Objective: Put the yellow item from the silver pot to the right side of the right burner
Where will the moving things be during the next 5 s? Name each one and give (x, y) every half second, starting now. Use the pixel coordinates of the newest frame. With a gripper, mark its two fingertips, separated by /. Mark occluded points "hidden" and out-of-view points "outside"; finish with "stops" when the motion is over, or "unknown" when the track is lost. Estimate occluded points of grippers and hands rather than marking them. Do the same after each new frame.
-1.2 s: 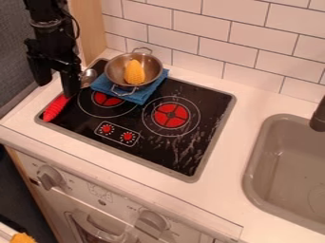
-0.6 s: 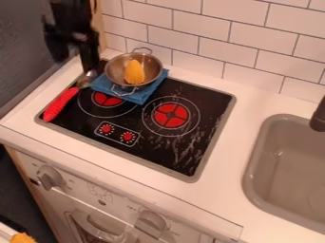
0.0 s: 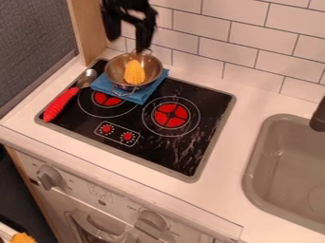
yellow toy corn: (134, 73) (136, 73) (138, 73) (156, 62) (182, 80) (193, 94) (193, 100) (199, 106) stops
black robot gripper: (113, 39)/(141, 51) (126, 64)/(152, 76) (129, 71)/(150, 80) (148, 62)/(168, 71) (176, 79)/(195, 89) (188, 87)/(211, 100) (189, 89)/(215, 105) (196, 98)/(224, 112) (193, 100)/(221, 114) (190, 99)/(217, 115) (188, 98)/(216, 115)

